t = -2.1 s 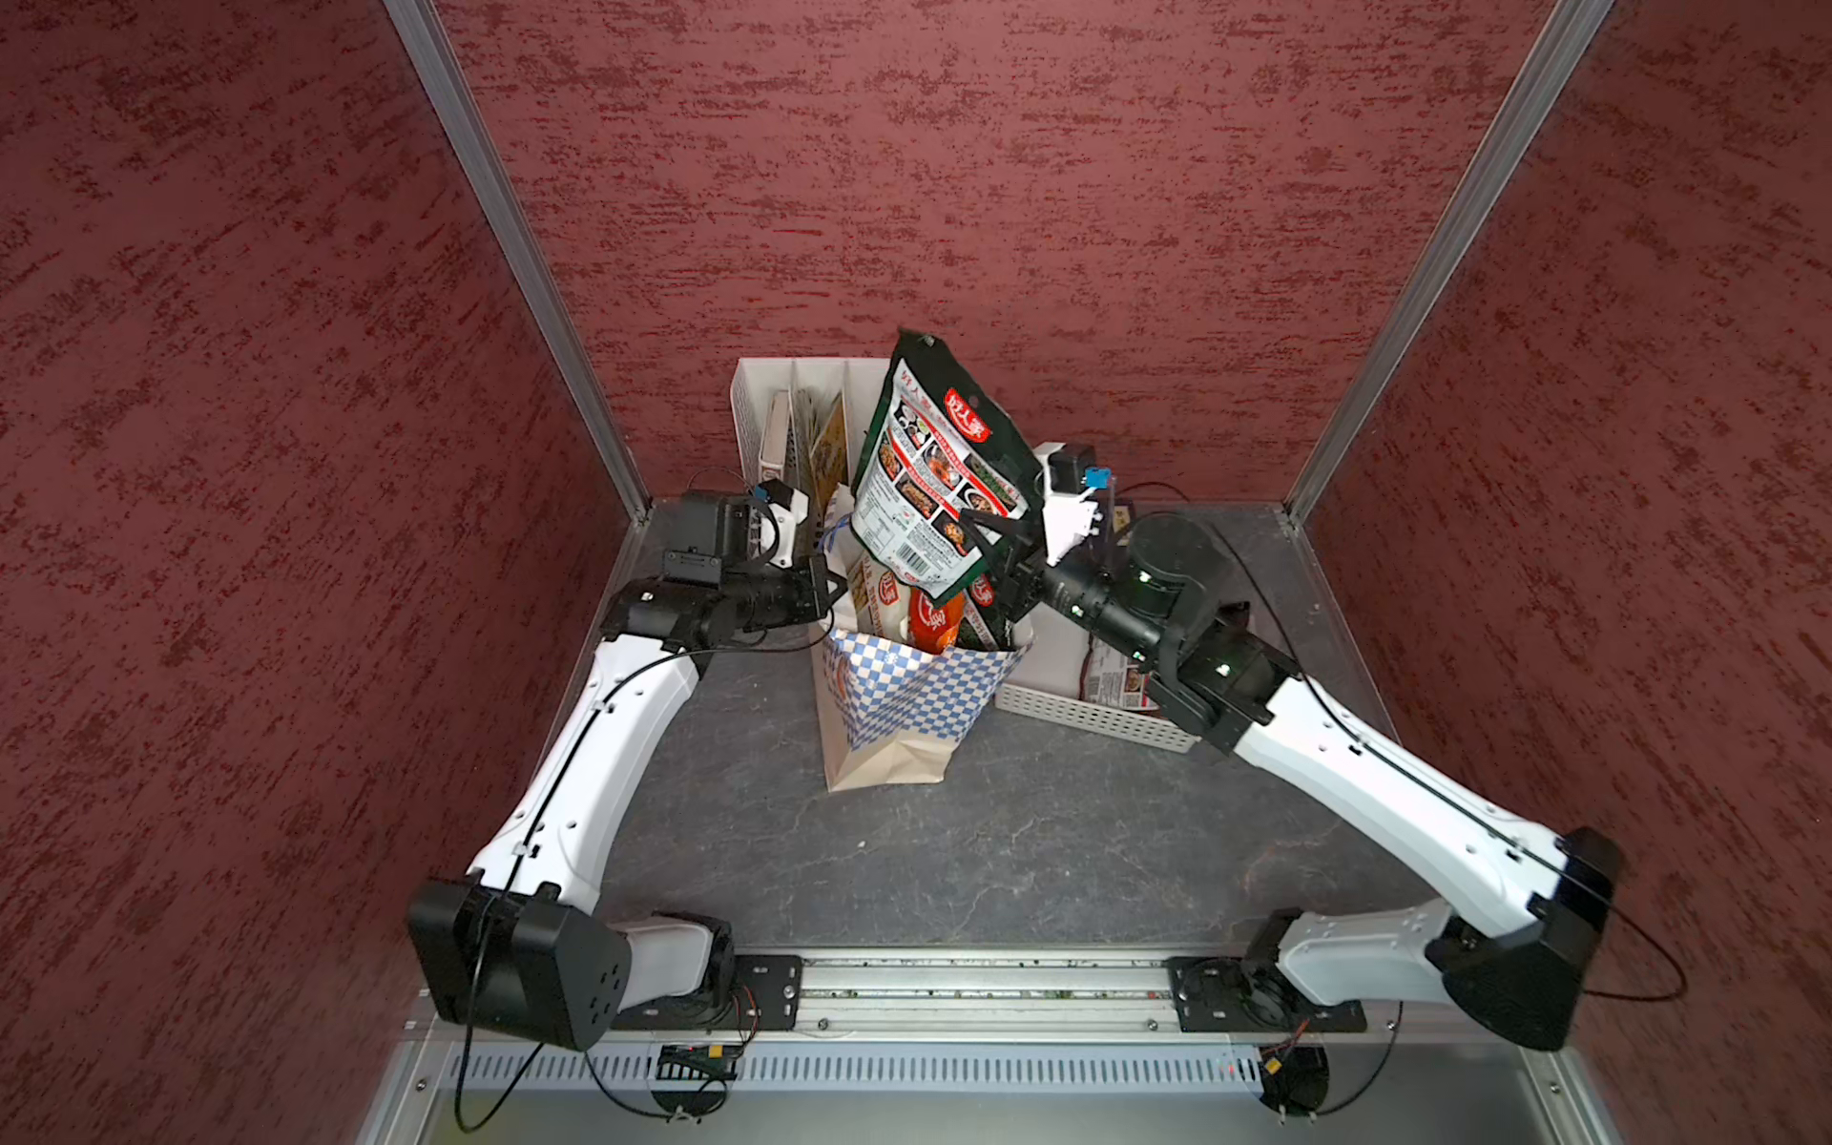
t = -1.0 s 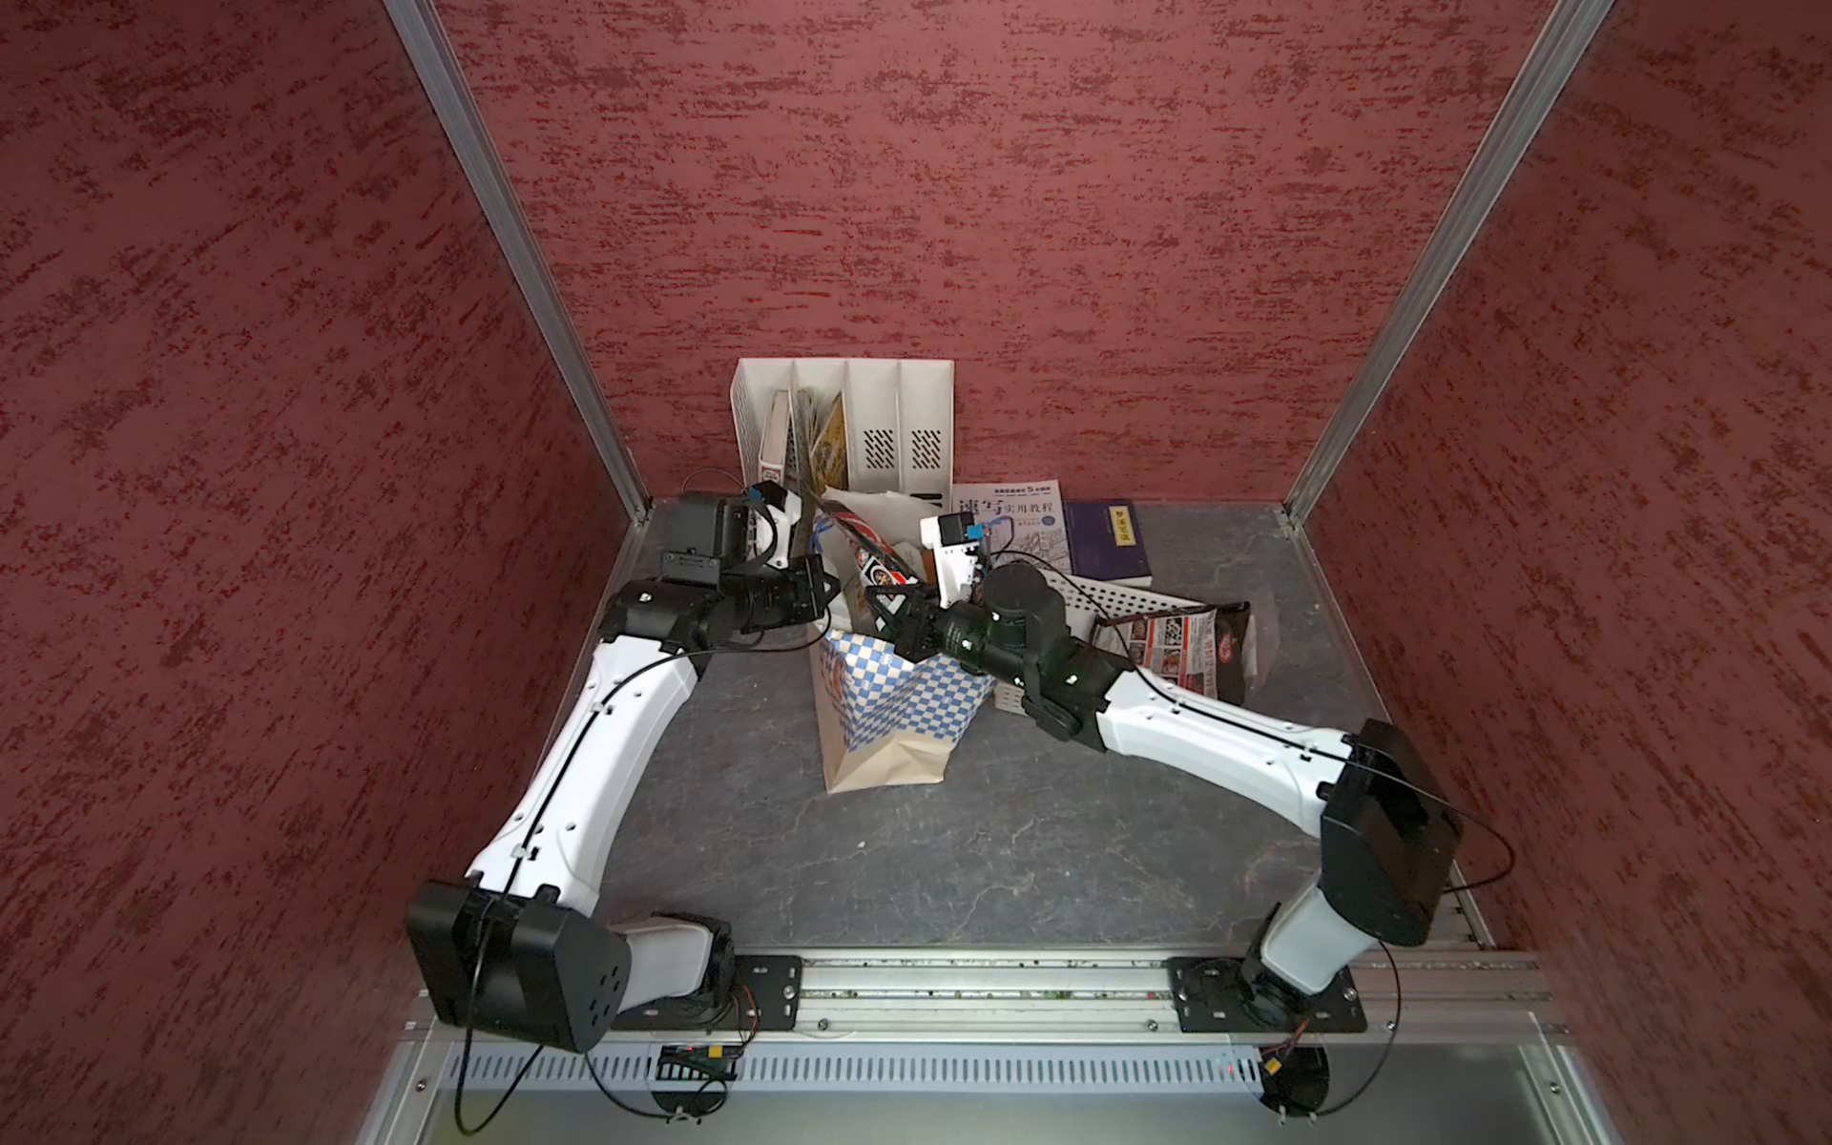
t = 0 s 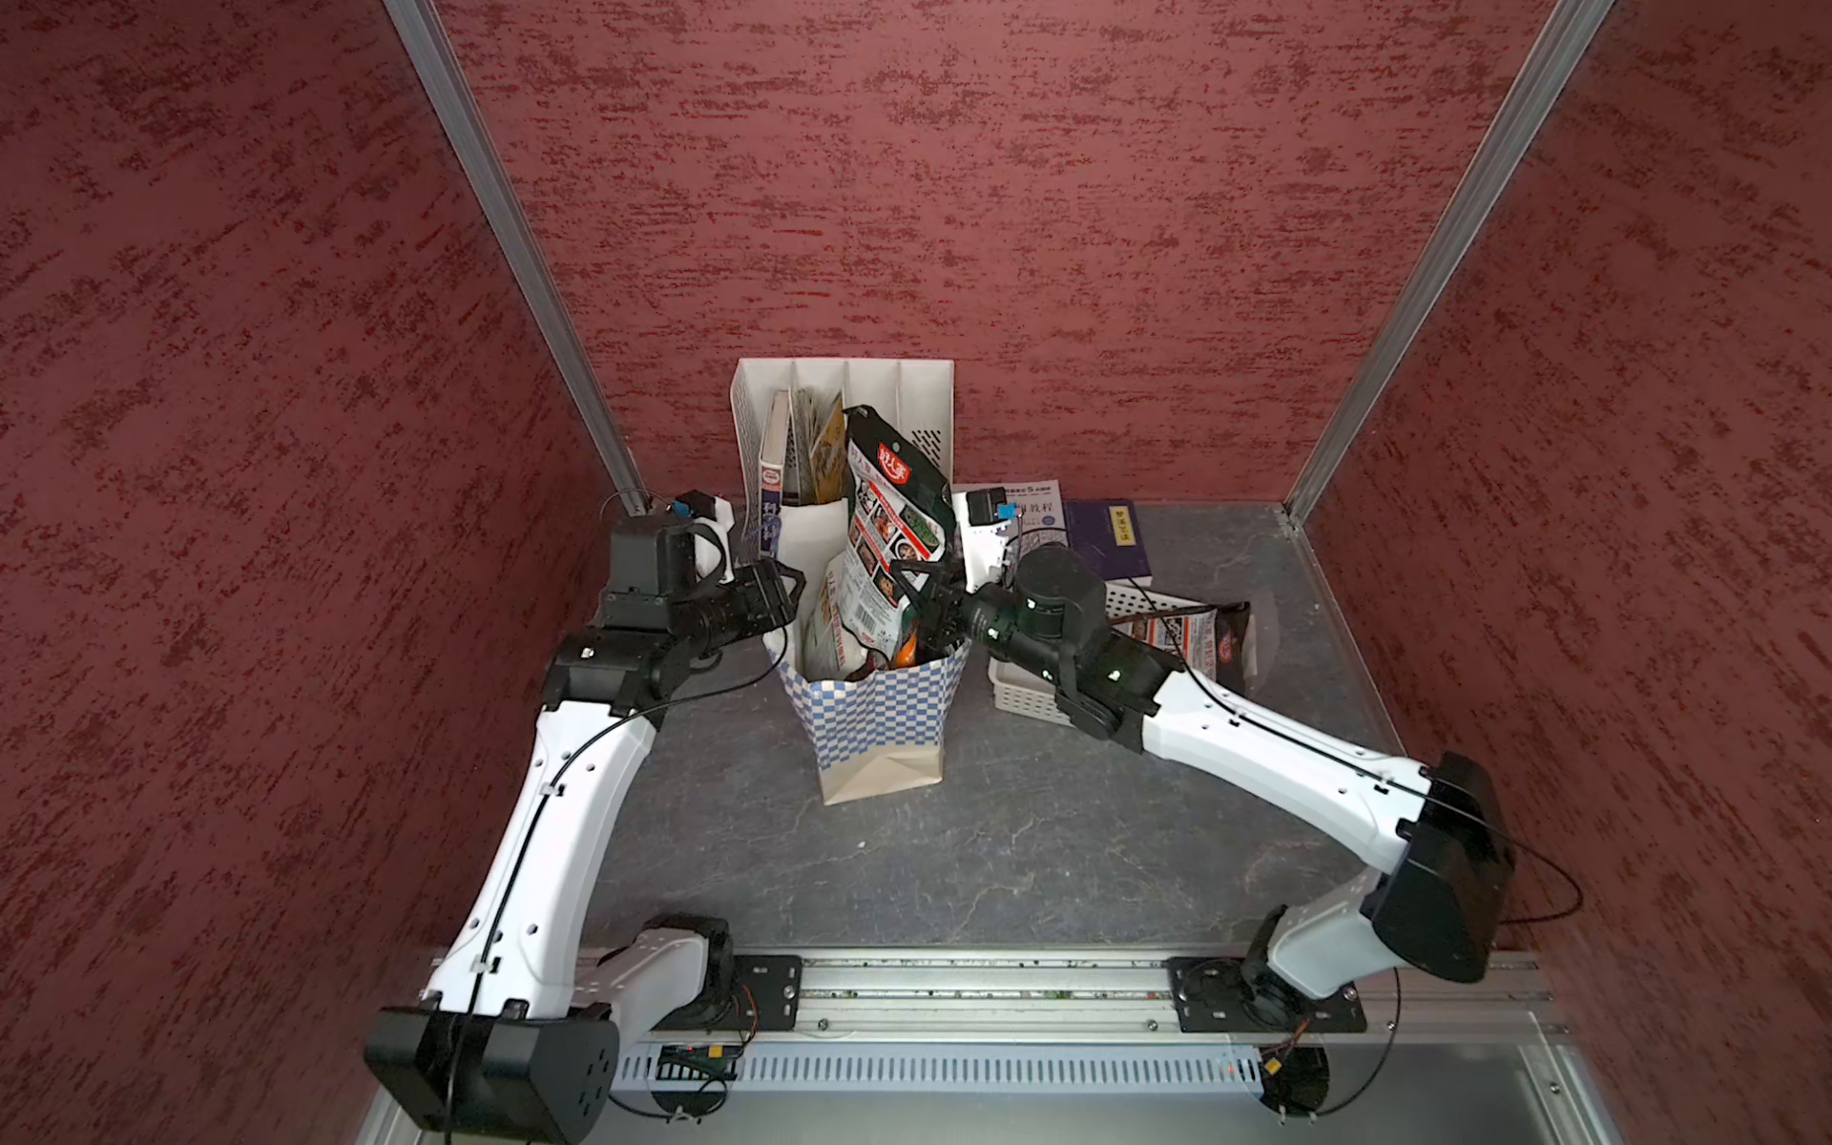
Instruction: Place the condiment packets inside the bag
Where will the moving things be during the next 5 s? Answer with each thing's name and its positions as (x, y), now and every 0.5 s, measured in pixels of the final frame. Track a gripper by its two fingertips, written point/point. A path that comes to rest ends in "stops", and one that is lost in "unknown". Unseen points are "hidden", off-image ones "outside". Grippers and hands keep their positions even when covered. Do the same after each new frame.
blue checkered paper bag: (870, 656) (868, 656) (870, 656) (899, 651) (922, 647) (922, 647) (916, 647) (913, 644) (902, 638) (879, 638) (879, 638)
dark green condiment packet: (896, 518) (851, 512) (856, 507) (920, 492) (979, 475) (953, 490) (907, 524) (910, 584) (910, 618) stops
orange condiment packet: (896, 650) (886, 648) (884, 647) (932, 636) (973, 624) (970, 627) (953, 635) hidden hidden (945, 595) (945, 595)
robot's left gripper: (761, 592)/(801, 579) (759, 624)/(789, 612) (777, 620)/(778, 619) (868, 591)/(869, 591) (890, 578)/(892, 577) (877, 580)/(878, 579) (872, 580)/(873, 580) (863, 582)/(864, 581) (829, 600)/(830, 600) (765, 616)/(806, 596) (751, 563)/(810, 548)
robot's right gripper: (891, 567)/(892, 567) (849, 535)/(850, 535) (862, 545)/(864, 545) (951, 495)/(953, 495) (974, 516)/(976, 516) (939, 523)/(940, 523) (898, 556)/(900, 556) (894, 567)/(933, 559) (988, 555)/(1058, 540) (940, 625)/(997, 594) (948, 579)/(958, 575)

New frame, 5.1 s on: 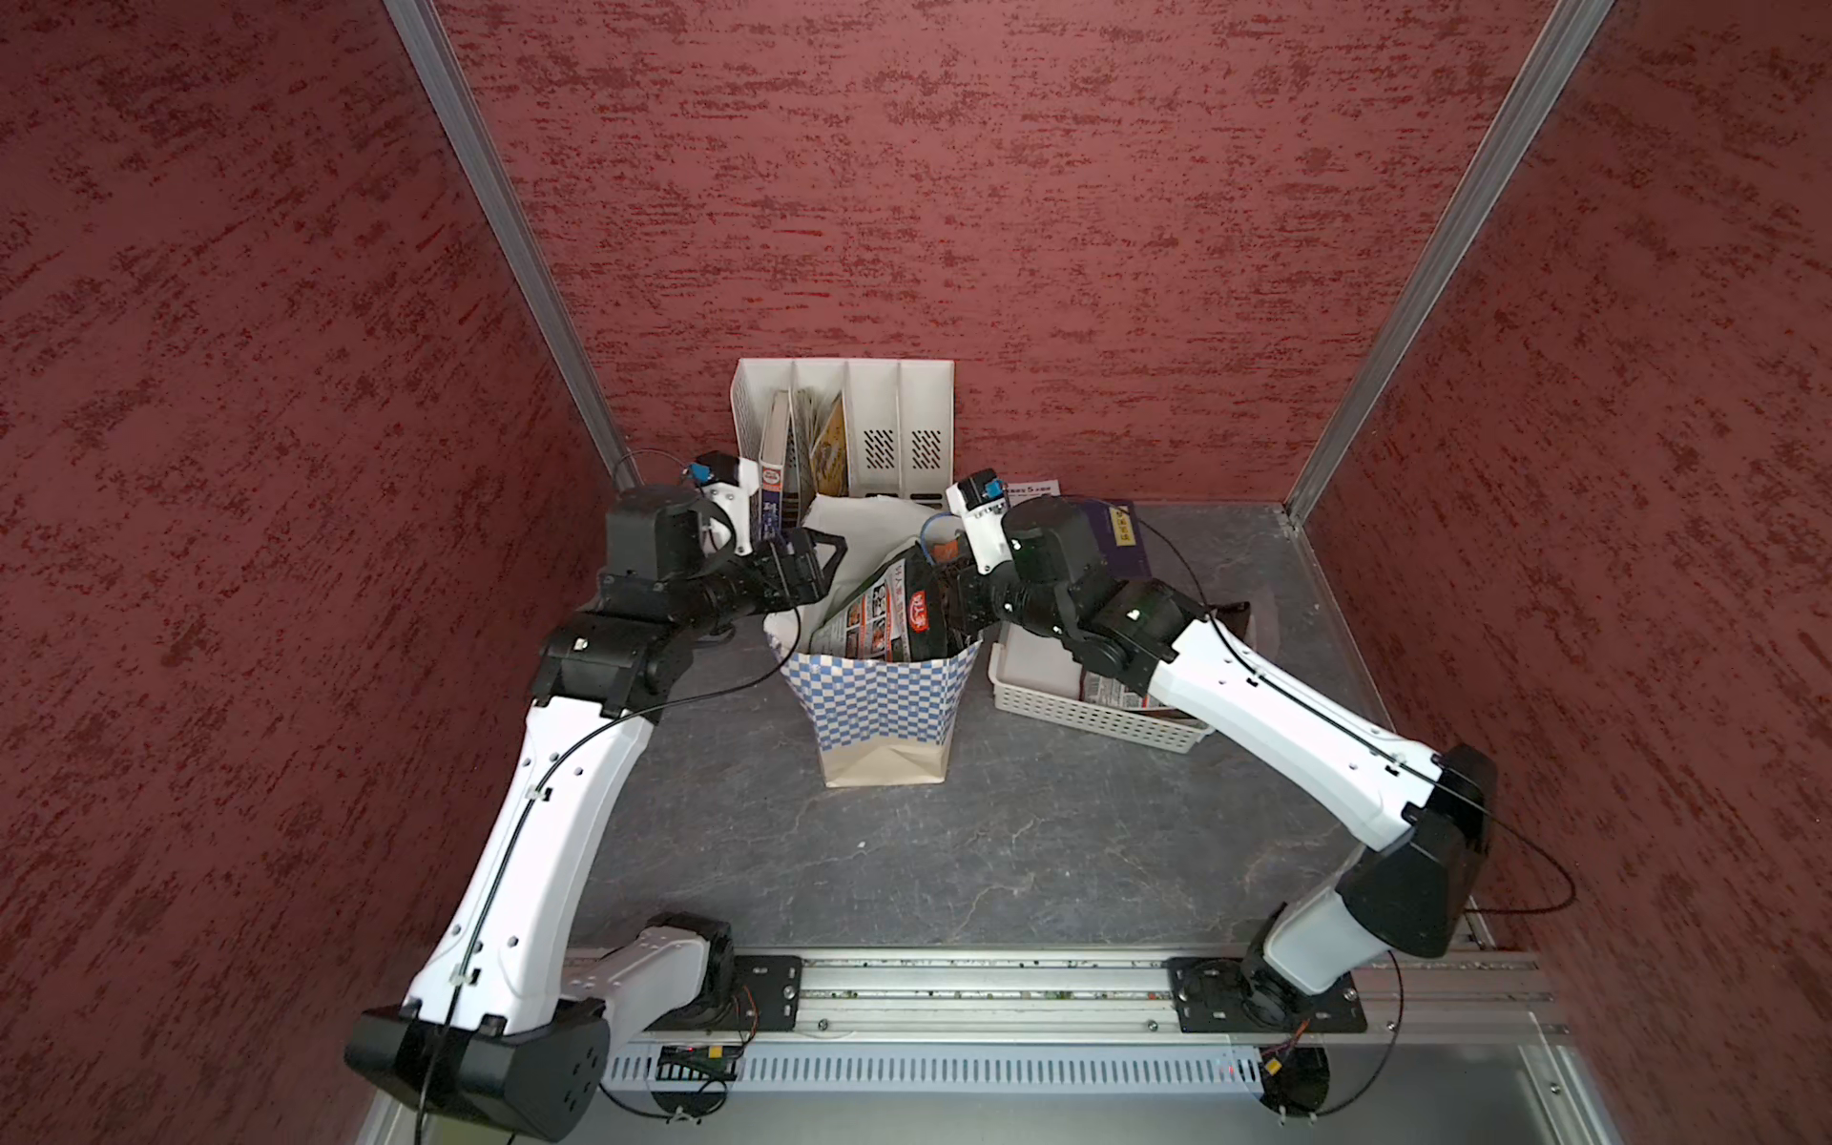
dark green condiment packet: (899, 621) (890, 627) (884, 633) (858, 631) (850, 635) (856, 647) (862, 650) (862, 650) (859, 648) (867, 650) (876, 649)
orange condiment packet: (945, 595) (945, 595) (942, 601) (930, 617) (925, 623) (927, 621) (936, 627) (942, 627) (953, 627) stops
robot's left gripper: (783, 555)/(843, 546) (881, 591)/(944, 593) (872, 598)/(928, 603) (796, 597)/(852, 590) (795, 586)/(858, 578) (880, 555)/(941, 555) (895, 585)/(946, 586) (911, 602)/(911, 602) (921, 568)/(922, 568) (915, 592)/(935, 593) (877, 550)/(946, 553)
robot's right gripper: (937, 571)/(938, 570) (964, 561)/(984, 555) (998, 562)/(1030, 555) (915, 594)/(952, 565) (918, 562)/(919, 561) (979, 565)/(980, 564) (982, 568)/(984, 567) (985, 572)/(987, 571) (992, 575)/(993, 575) (992, 576)/(993, 576) (988, 578)/(1019, 563)

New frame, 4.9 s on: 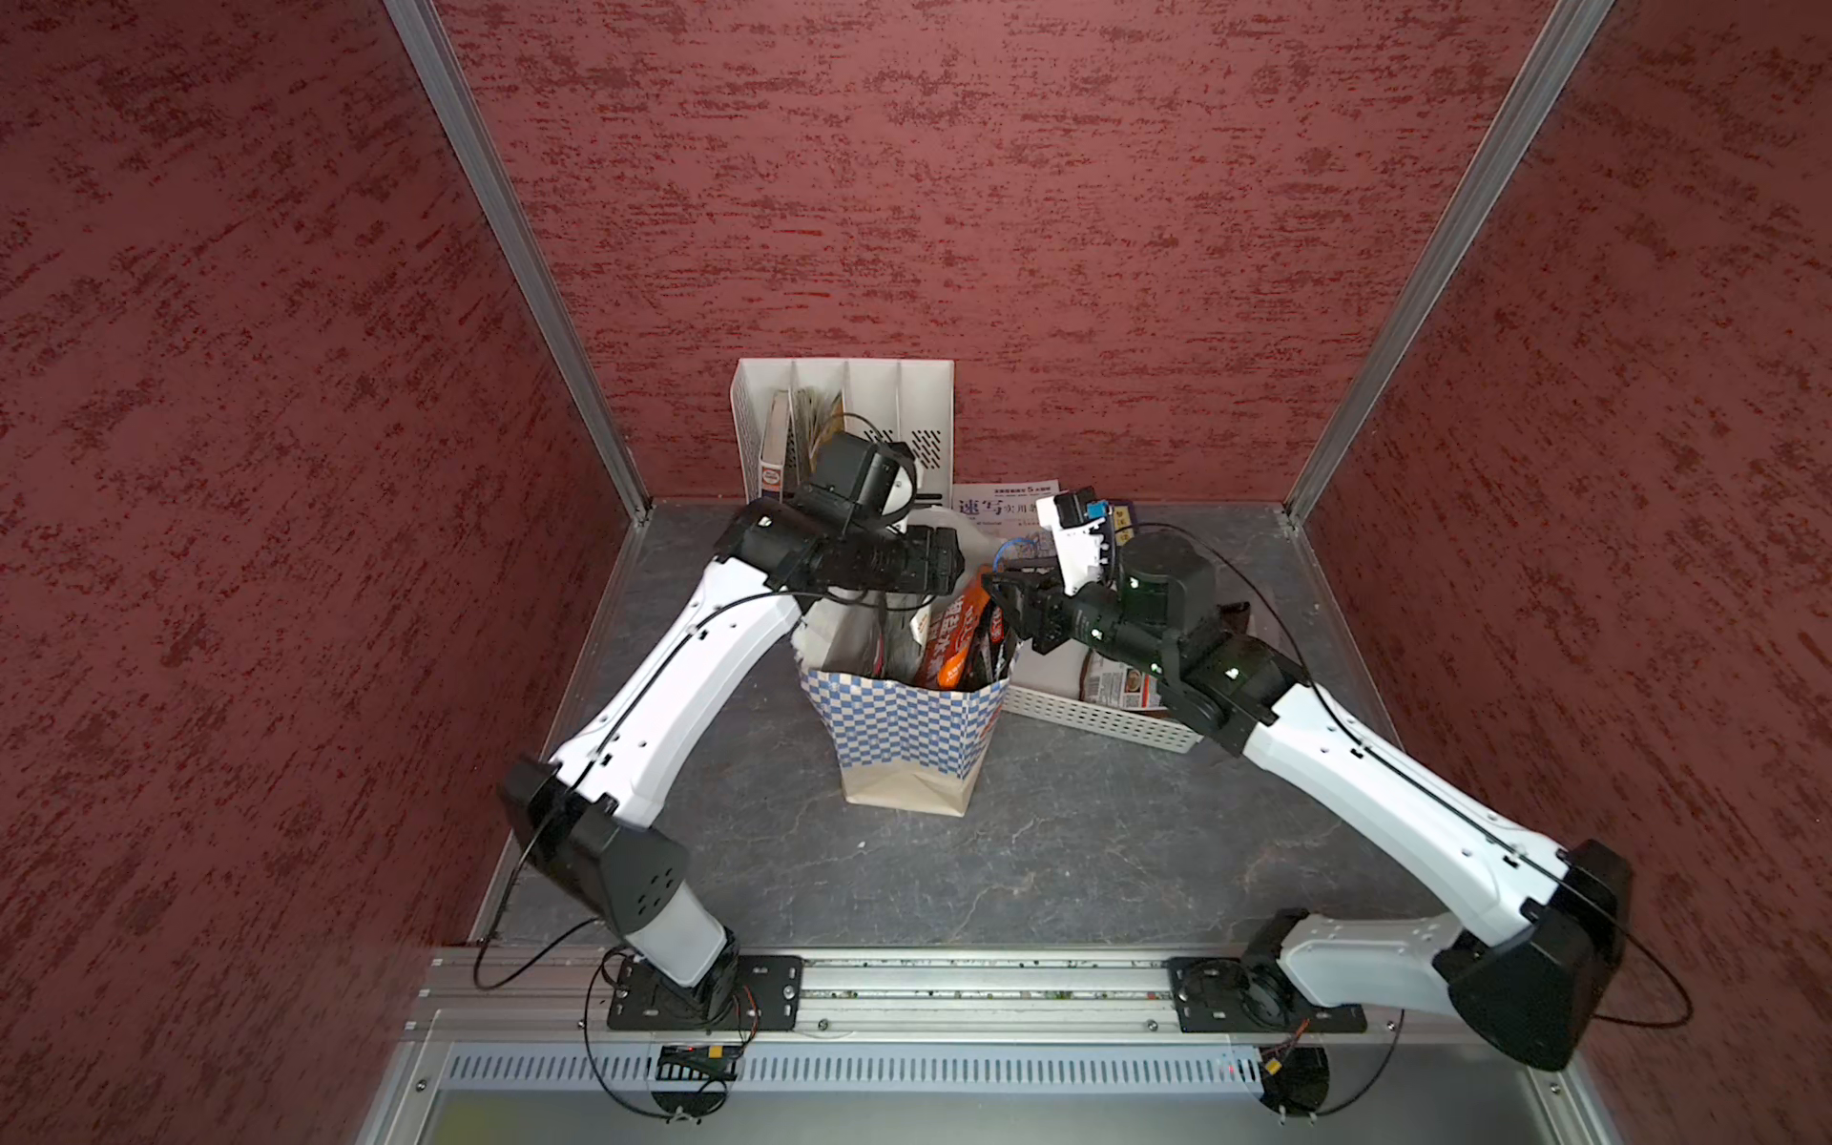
blue checkered paper bag: (905, 658) (907, 656) (902, 656) (878, 645) stops
dark green condiment packet: (876, 650) (878, 644) (875, 641) (844, 637) (832, 637) (836, 639) (839, 641) hidden hidden hidden hidden
black and red condiment packet: (1165, 656) (1165, 656) (1165, 656) (1165, 656) (1165, 656) (1165, 656) (1165, 656) (1150, 642) (1105, 619) (1076, 684) (1079, 739)
orange condiment packet: (959, 633) (961, 631) (956, 630) (900, 620) (879, 615) (884, 615) (887, 615) (887, 615) (887, 615) hidden hidden
robot's left gripper: (896, 562)/(960, 566) (743, 618)/(811, 597) (779, 615)/(825, 597) (800, 588)/(801, 587) (771, 609)/(813, 591) (798, 581)/(862, 578) (826, 603)/(893, 612) (796, 604)/(866, 617) (856, 570)/(916, 619) (988, 591)/(1013, 695) (1023, 603)/(1038, 694)
robot's right gripper: (984, 579)/(1009, 568) (1048, 610)/(1094, 594) (1015, 692)/(1045, 692) (926, 613)/(948, 615) (1013, 613)/(1062, 614) (1204, 653)/(1262, 677) (1195, 651)/(1246, 673) (1217, 629)/(1218, 629) (1128, 555)/(1130, 554) (1078, 661)/(1078, 658) (1111, 724)/(1111, 720)

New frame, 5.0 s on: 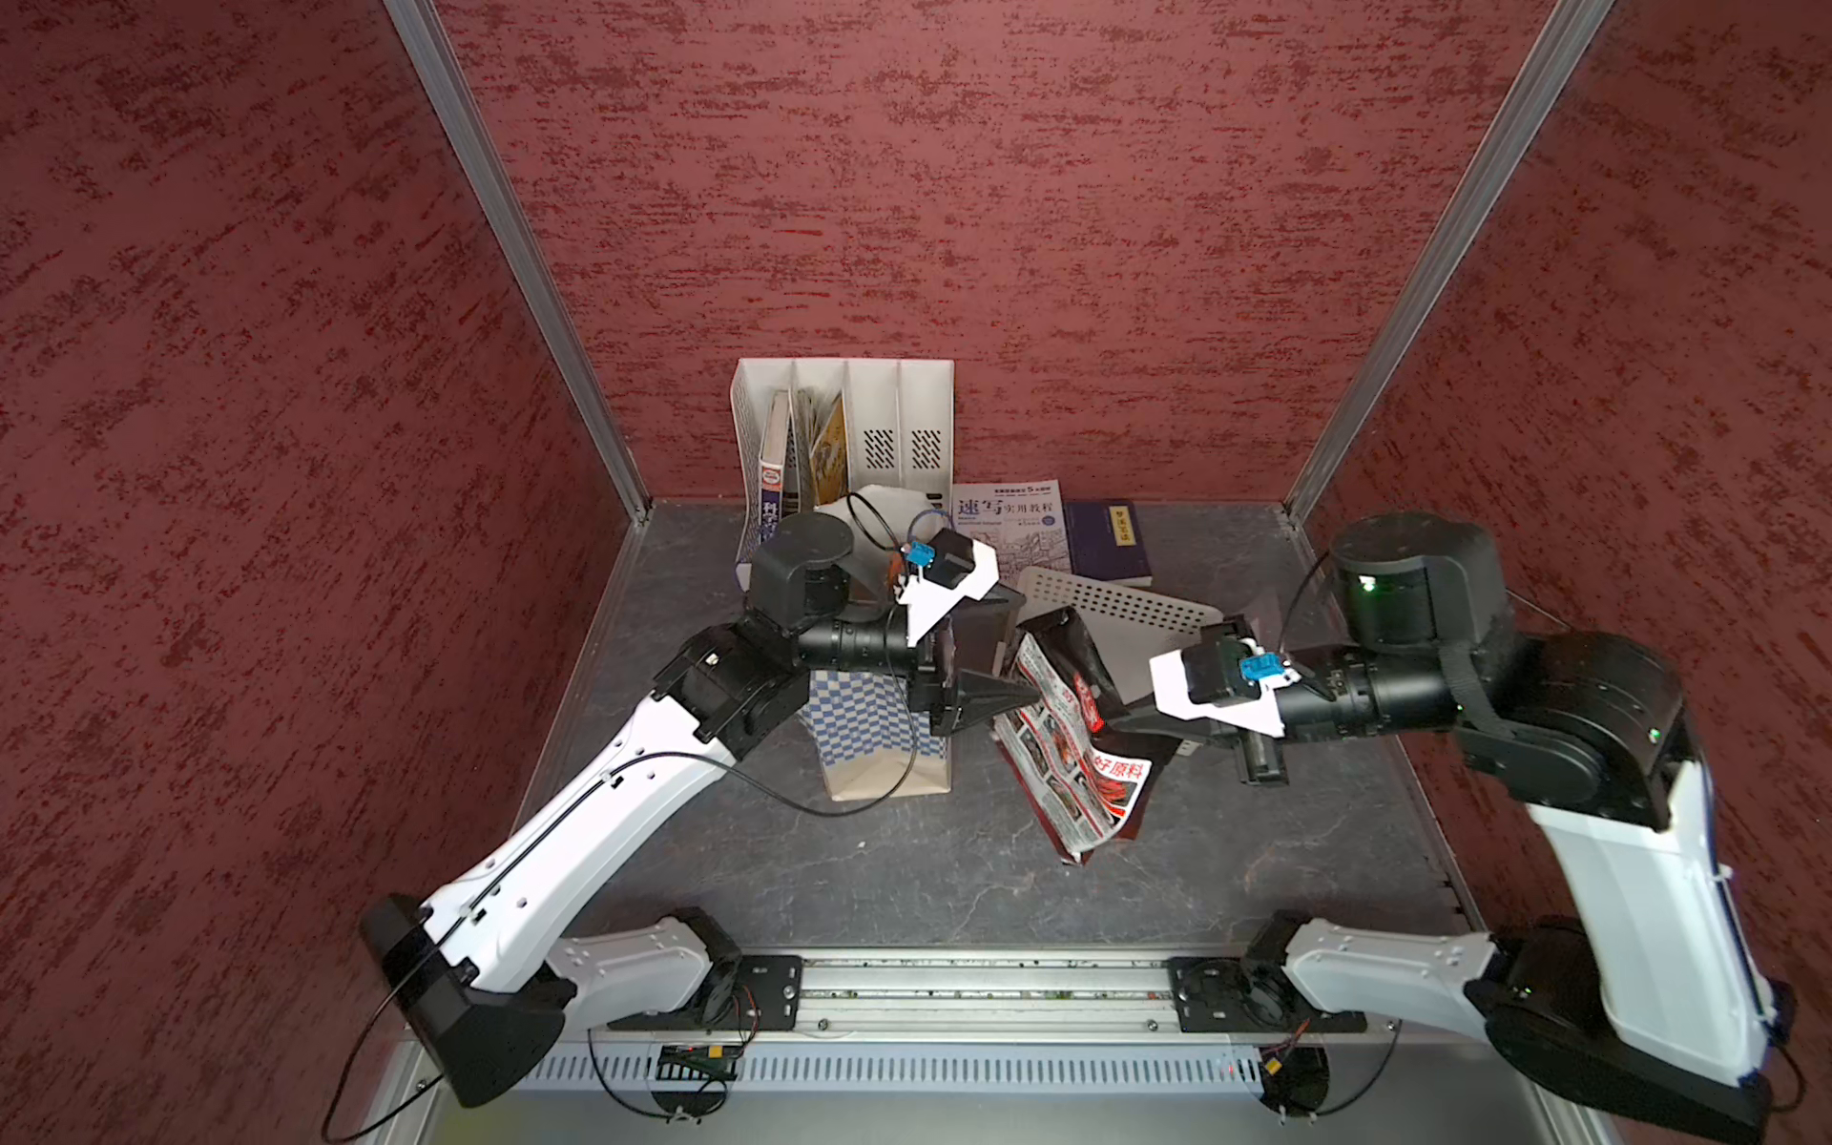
black and red condiment packet: (1079, 739) (1119, 787) (1122, 790) (1125, 801) (1111, 801) (1085, 727) (1008, 676) (965, 652) (907, 561) (869, 571) (847, 588)
robot's left gripper: (1023, 603)/(1038, 694) (1051, 687)/(1037, 724) (1078, 711)/(1050, 760) (1068, 690)/(1034, 753) (1093, 730)/(1054, 793) (1035, 706)/(1034, 707) (972, 659)/(972, 660) (927, 627)/(931, 638) (699, 603)/(783, 593) (719, 674)/(779, 632) (746, 689)/(808, 661)
robot's right gripper: (1111, 724)/(1111, 720) (1143, 756)/(1142, 752) (1146, 764)/(1145, 760) (1148, 770)/(1147, 766) (1146, 776)/(1145, 772) (1148, 790)/(1141, 698) (1021, 734)/(1029, 644) (993, 665)/(993, 662) (940, 573)/(940, 570) (854, 544)/(854, 542) (868, 591)/(868, 589)

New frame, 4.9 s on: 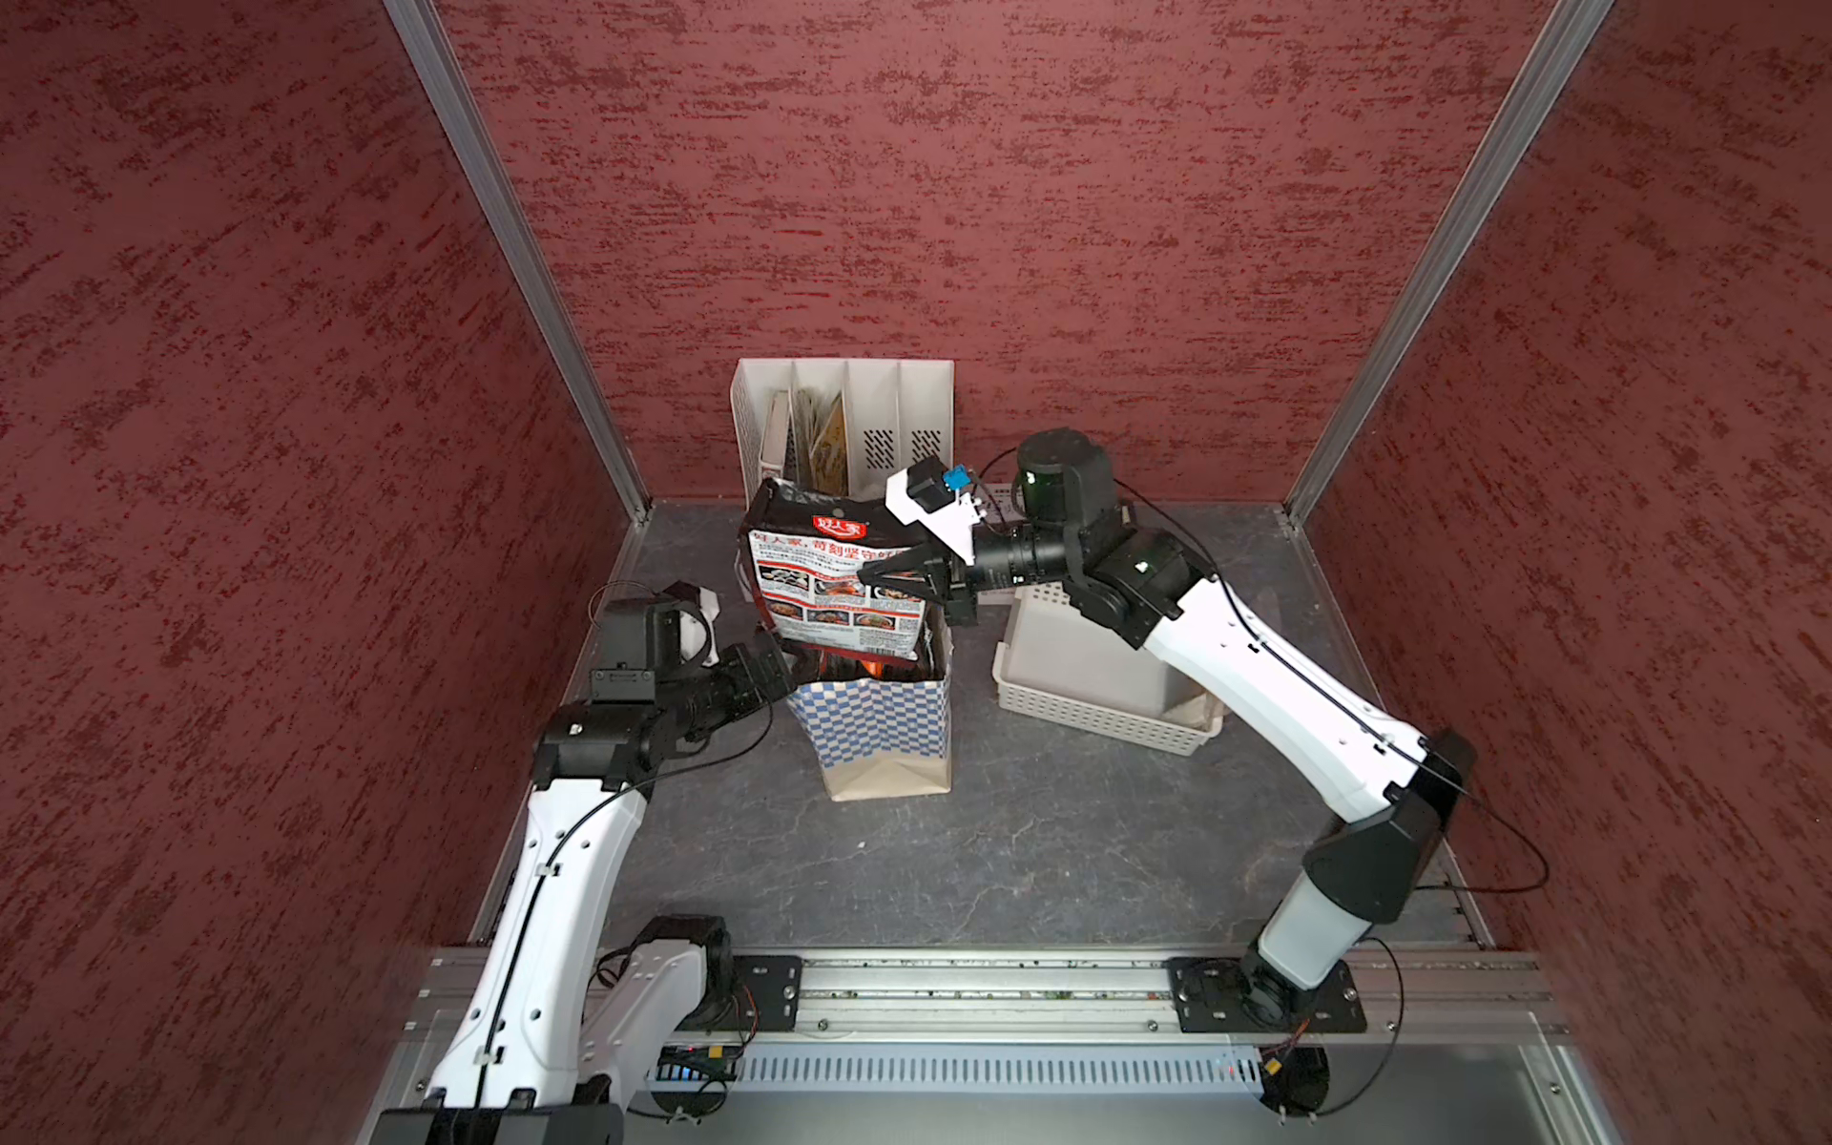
black and red condiment packet: (839, 578) (865, 619) (863, 650) (865, 679) (873, 701) hidden hidden hidden hidden hidden hidden
clear packet of white powder: (1122, 658) (1122, 658) (1122, 658) (1122, 658) (1122, 658) (1122, 658) (1122, 658) (1084, 623) (990, 534) (915, 497) (879, 540)
robot's left gripper: (743, 690)/(805, 657) (722, 683)/(791, 657) (698, 646)/(770, 620) (696, 642)/(769, 617) (696, 632)/(769, 608) (723, 624)/(789, 600) (733, 630)/(797, 608) (738, 620)/(787, 598) (759, 606)/(792, 589) (771, 620)/(790, 610) (785, 617)/(787, 617)
robot's right gripper: (860, 575)/(860, 573) (898, 616)/(898, 614) (883, 646)/(882, 645) (884, 656)/(881, 640) (911, 648)/(920, 598) (1231, 613)/(1298, 645) (1216, 624)/(1248, 648) (1225, 611)/(1227, 612) (1098, 429)/(1099, 429) (869, 465)/(871, 465) (869, 501)/(870, 501)

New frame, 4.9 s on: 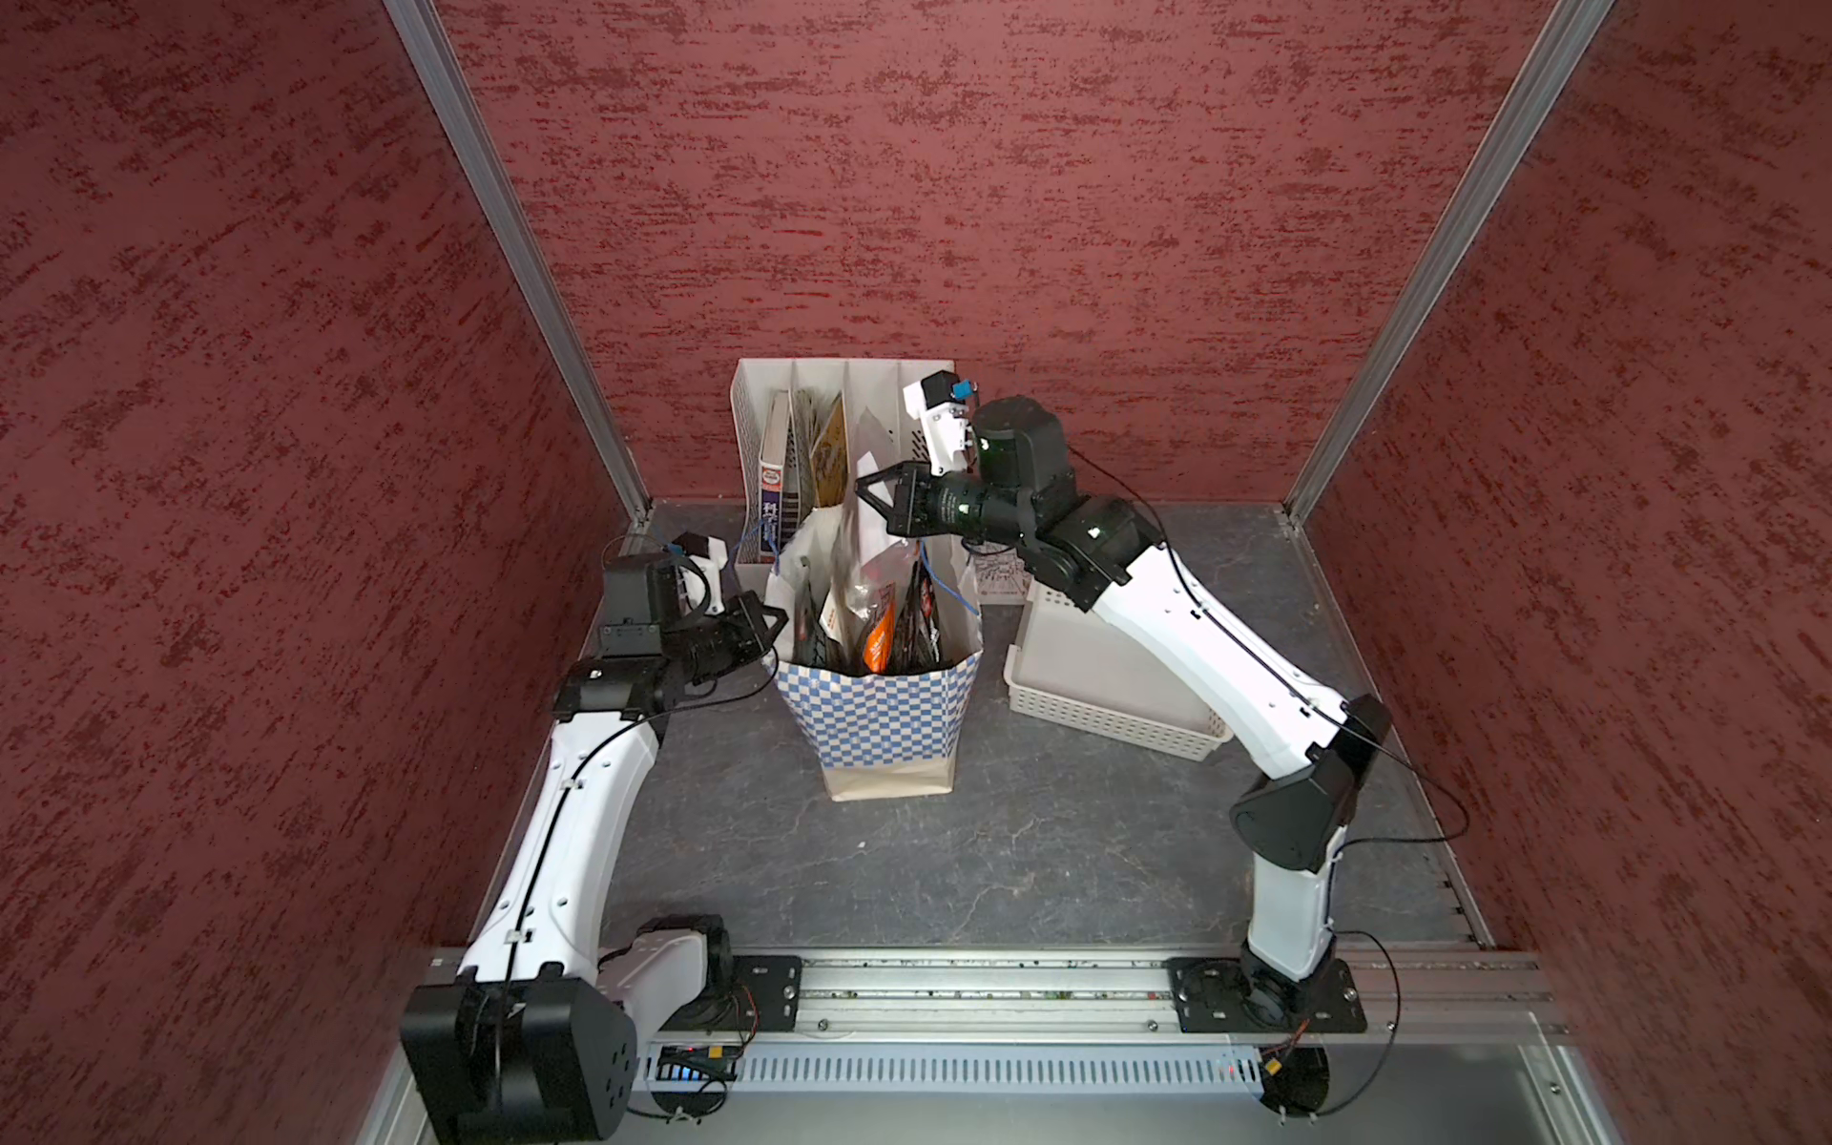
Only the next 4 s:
clear packet of white powder: (879, 530) (879, 581) (867, 604) (859, 607) stops
robot's left gripper: (784, 617)/(785, 617) (791, 618)/(793, 617) (796, 617)/(798, 617) (805, 617)/(806, 616) (774, 615)/(816, 598) (629, 588)/(708, 558) (687, 656)/(756, 641) (716, 647)/(782, 644) (714, 633)/(781, 629)
robot's right gripper: (860, 483)/(861, 483) (876, 535)/(877, 536) (866, 573)/(868, 574) (848, 553)/(851, 554) (851, 556)/(870, 555) (1040, 507)/(1112, 491) (1180, 662)/(1250, 662) (1165, 654)/(1232, 652) (1156, 641)/(1221, 638)

